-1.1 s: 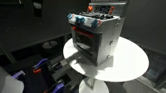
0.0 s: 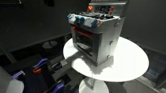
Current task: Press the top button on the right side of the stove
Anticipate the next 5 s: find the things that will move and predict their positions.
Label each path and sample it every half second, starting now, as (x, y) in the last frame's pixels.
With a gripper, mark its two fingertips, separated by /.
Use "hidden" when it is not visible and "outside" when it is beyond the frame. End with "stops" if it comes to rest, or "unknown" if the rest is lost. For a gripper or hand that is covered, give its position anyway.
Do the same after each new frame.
black robot gripper: (46, 5)/(51, 6) outside outside outside (101, 1)/(107, 2) (106, 4)/(112, 7) (108, 6)/(114, 9) (110, 8)/(116, 11) (110, 8)/(117, 11) (110, 8)/(116, 11) (109, 7)/(115, 10)

